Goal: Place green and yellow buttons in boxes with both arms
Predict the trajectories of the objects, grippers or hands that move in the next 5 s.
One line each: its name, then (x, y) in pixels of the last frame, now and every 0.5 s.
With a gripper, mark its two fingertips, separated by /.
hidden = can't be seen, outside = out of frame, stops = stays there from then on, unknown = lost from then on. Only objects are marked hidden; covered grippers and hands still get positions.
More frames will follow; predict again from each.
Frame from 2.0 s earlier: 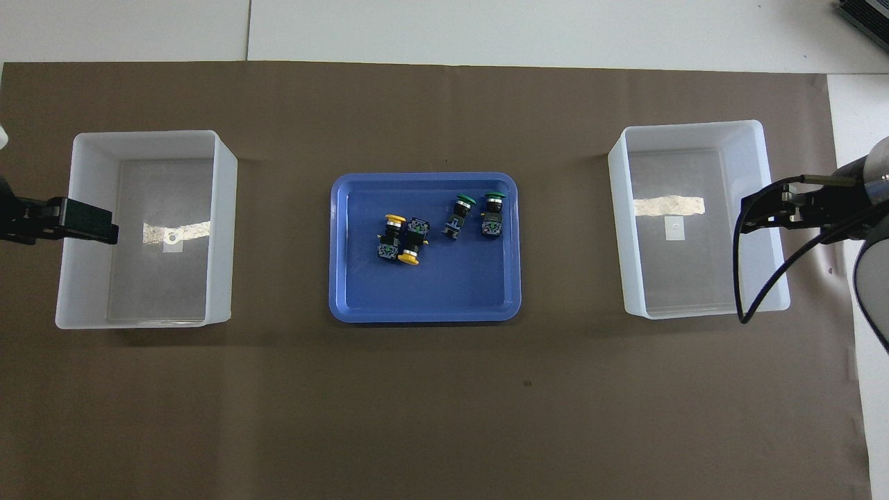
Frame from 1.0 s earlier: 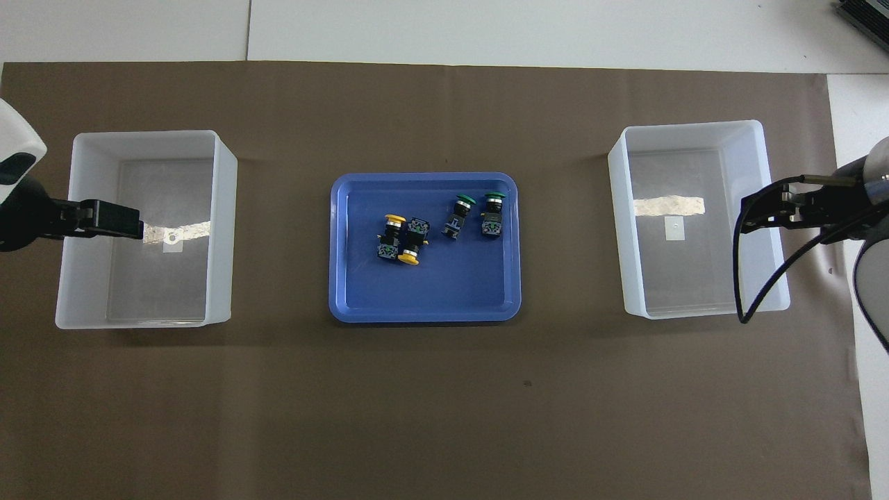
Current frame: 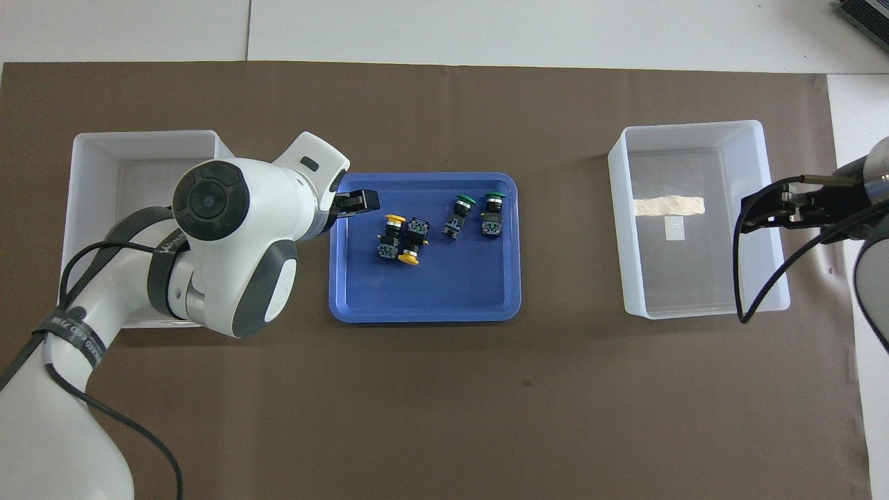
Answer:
yellow push button: (390, 237) (390, 237) (390, 237) (387, 238) (386, 238) (385, 239) hidden hidden hidden (285, 202) (189, 200)
robot's left gripper: (366, 203)/(315, 213) (411, 225)/(363, 228) (415, 224)/(369, 231) (397, 227)/(350, 233) (388, 225)/(339, 230) (397, 222)/(349, 231) (391, 230)/(352, 238) (389, 233)/(361, 238) (373, 220)/(351, 224) (293, 192)/(268, 201) (185, 186)/(160, 193)

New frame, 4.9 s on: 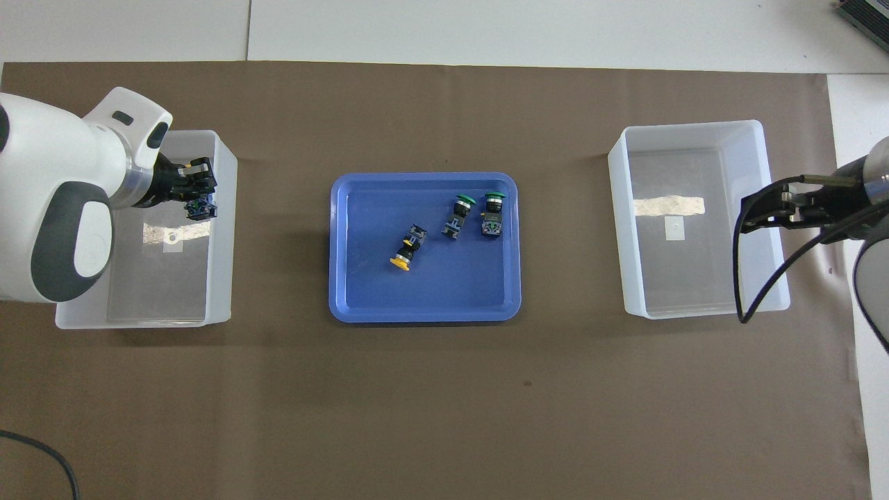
yellow push button: (199, 194) (158, 217) (157, 237) (178, 243) (183, 243) (183, 243) (183, 243) (183, 243) hidden (183, 243) (183, 243)
green push button: (458, 217) (458, 217) (458, 217) (458, 217) hidden hidden hidden (593, 178) (641, 189) (684, 206) (673, 205)
robot's left gripper: (209, 185)/(184, 192) (148, 206)/(123, 212) (169, 235)/(145, 239) (178, 231)/(129, 239) (177, 227)/(124, 235) (174, 223)/(121, 232) (162, 210)/(105, 218) (170, 198)/(110, 205) (294, 186)/(237, 190) (392, 204)/(341, 205) (435, 239)/(388, 235)
robot's right gripper: (821, 234)/(745, 225) (769, 217)/(695, 211) (633, 197)/(572, 182) (524, 210)/(474, 192) (482, 226)/(436, 207) (470, 223)/(439, 211) (459, 221)/(444, 215) (528, 186)/(510, 178) (666, 203)/(646, 198) (699, 219)/(680, 219) (682, 213)/(664, 215)

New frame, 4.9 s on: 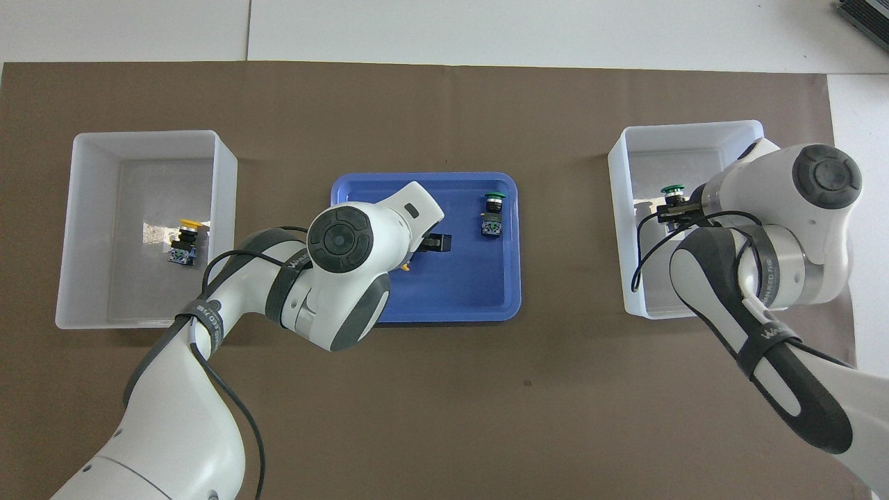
yellow push button: (408, 249) hidden (412, 250) (377, 225) (233, 200) (155, 222) (142, 242) (150, 249) stops
green push button: (674, 207) (669, 186) stops
robot's left gripper: (436, 238)/(388, 235) (438, 247)/(393, 243) (416, 251)/(400, 249) (393, 232)/(375, 231) (245, 201)/(225, 205) (124, 226)/(105, 229) (144, 237)/(110, 241) (149, 233)/(94, 240) (155, 233)/(92, 230) (107, 237)/(30, 233) (83, 242)/outside
robot's right gripper: (684, 214)/(666, 216) (679, 192)/(662, 194) (674, 184)/(651, 187) (702, 162)/(651, 167) (656, 160)/(601, 162) (564, 175)/(511, 170) (506, 195)/(457, 193) (515, 203)/(467, 204) (499, 213)/(452, 215) (502, 208)/(457, 212) (503, 210)/(467, 213)

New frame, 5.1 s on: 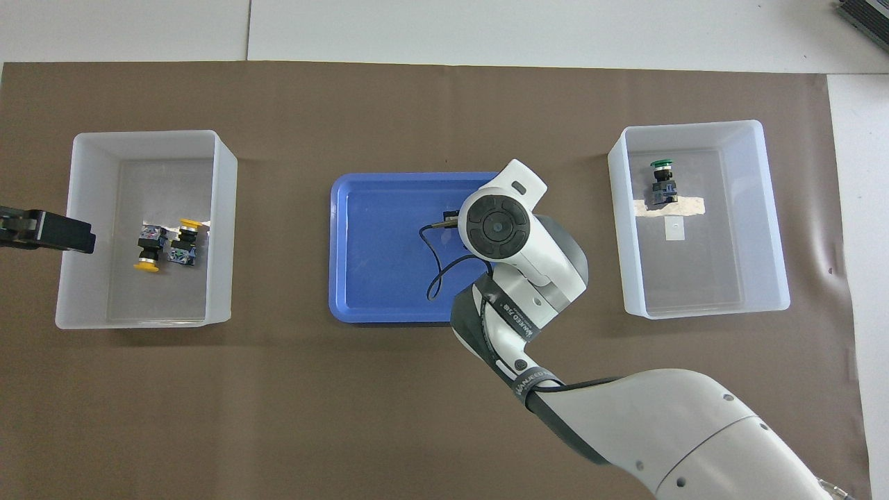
green push button: hidden hidden (639, 175) (681, 189) stops
robot's left gripper: (84, 242)/outside (92, 241)/(11, 236) (98, 243)/(18, 239) (93, 247)/(13, 243) stops
robot's right gripper: (500, 212)/(470, 214) (495, 203)/(475, 204) (608, 165)/(583, 167) (696, 187)/(673, 192) (706, 188)/(685, 195) (707, 181)/(681, 189) (740, 156)/(687, 171) (785, 178)/(718, 178) (831, 222)/(754, 216) (815, 236)/(740, 228) (800, 245)/(726, 238)

